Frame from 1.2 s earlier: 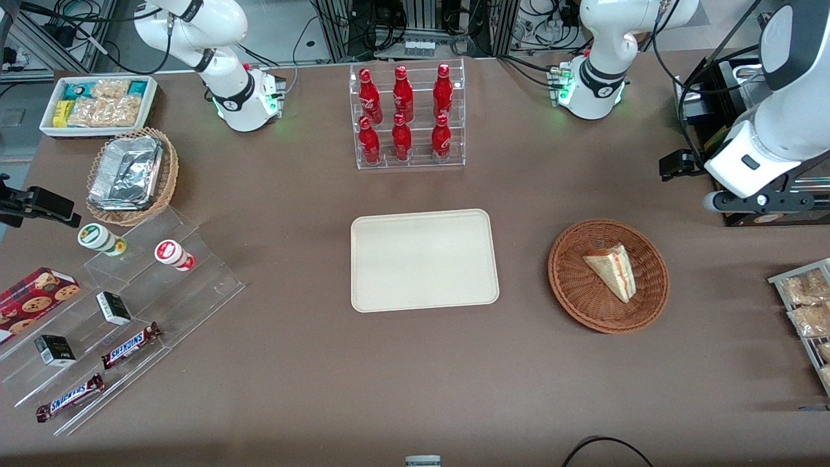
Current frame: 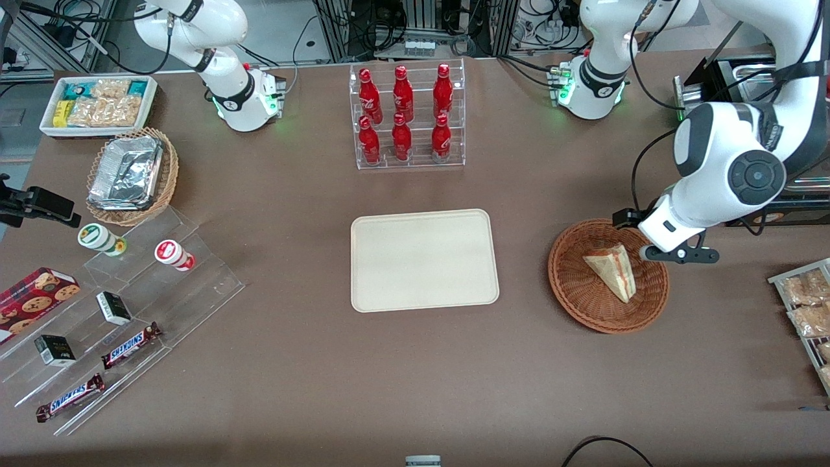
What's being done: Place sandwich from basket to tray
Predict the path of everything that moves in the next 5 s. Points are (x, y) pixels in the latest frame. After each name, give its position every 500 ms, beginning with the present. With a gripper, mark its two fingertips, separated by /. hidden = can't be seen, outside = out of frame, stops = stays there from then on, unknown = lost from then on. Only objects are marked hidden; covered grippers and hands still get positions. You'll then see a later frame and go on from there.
triangular sandwich: (612, 271) (612, 271) (612, 271) (612, 272) (611, 269) (610, 264) (598, 260) (539, 260) (457, 262) (436, 262) (425, 263)
gripper: (620, 226)/(662, 227) (611, 241)/(650, 236) (610, 259)/(636, 236) (606, 269)/(629, 244) (601, 275)/(623, 250) (604, 264)/(615, 253) (598, 245)/(605, 241) (533, 236)/(540, 233) (448, 240)/(454, 239) (418, 239)/(424, 237) (421, 245)/(428, 244)

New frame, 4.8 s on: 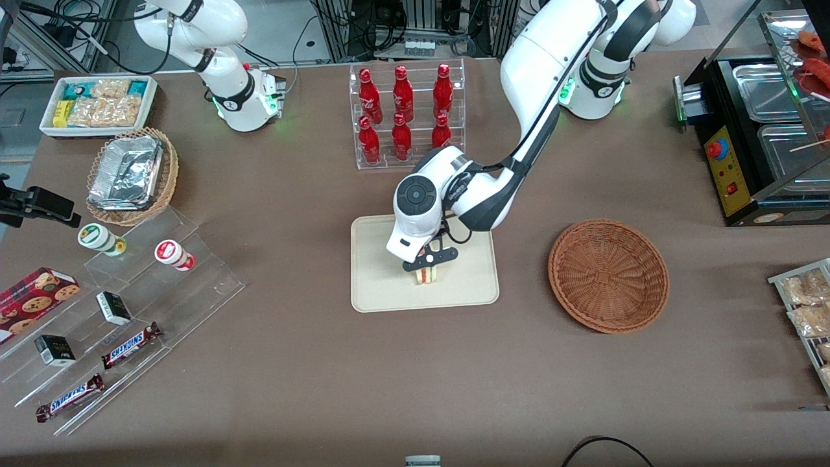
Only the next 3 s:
gripper: (419, 243)/(426, 241) (423, 249)/(429, 247) (415, 253)/(431, 247) (406, 245)/(441, 233) (461, 242)/(500, 225) (529, 243)/(572, 232) (609, 202)/(657, 204)

